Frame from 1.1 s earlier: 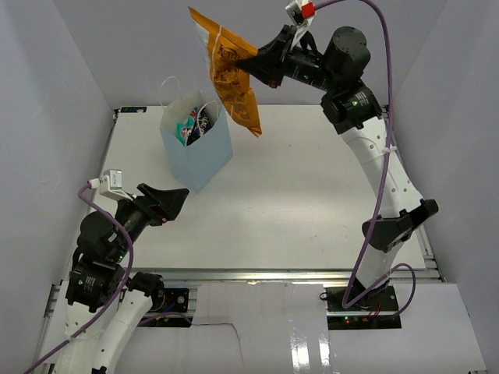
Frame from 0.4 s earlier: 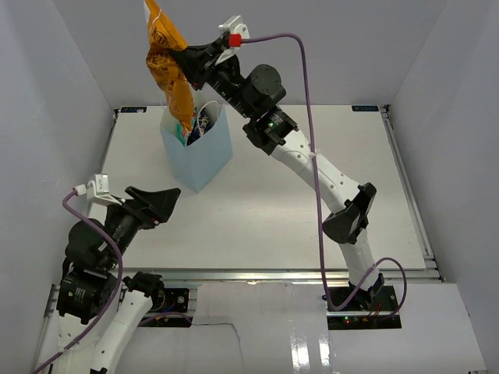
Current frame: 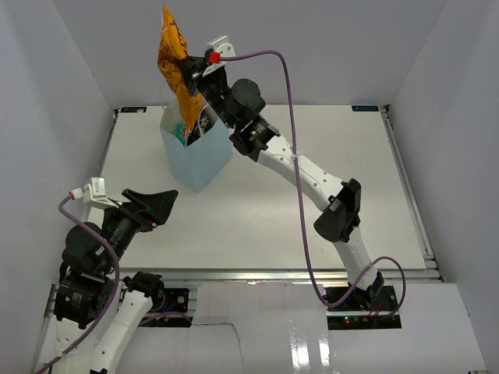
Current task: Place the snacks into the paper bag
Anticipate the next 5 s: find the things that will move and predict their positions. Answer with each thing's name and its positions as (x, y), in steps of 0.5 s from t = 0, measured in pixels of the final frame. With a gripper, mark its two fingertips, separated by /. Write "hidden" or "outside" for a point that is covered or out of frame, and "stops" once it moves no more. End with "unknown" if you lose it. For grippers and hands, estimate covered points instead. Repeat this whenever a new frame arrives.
orange chip bag: (179, 71) (182, 88) (182, 91) (182, 101) (184, 114) (190, 115) (195, 113) stops
robot's left gripper: (157, 196)/(175, 189) (154, 199)/(171, 192) (153, 200)/(171, 194) (154, 202)/(171, 195) (154, 201)/(172, 194) (149, 187)/(169, 180) (141, 144)/(167, 132) (162, 97)/(189, 88) (186, 104)/(202, 101) (180, 120)/(199, 117) (175, 112)/(199, 107)
robot's right gripper: (177, 56)/(179, 55) (179, 78)/(181, 77) (179, 78)/(181, 78) (183, 98)/(185, 97) (186, 119)/(188, 118) (178, 134)/(188, 122) (171, 128)/(187, 102) (237, 130)/(249, 105) (277, 137)/(292, 117) (279, 138)/(294, 120) (282, 142)/(296, 124)

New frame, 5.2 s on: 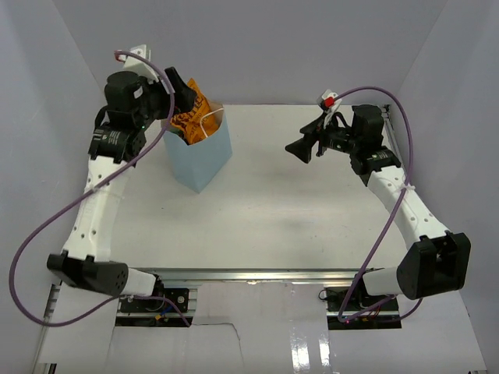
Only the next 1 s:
robot's left gripper: (167, 98)/(194, 92) (156, 168)/(182, 169) (161, 181)/(184, 182)
robot's right gripper: (286, 146)/(300, 130) (314, 153)/(336, 141) (334, 163)/(361, 156)

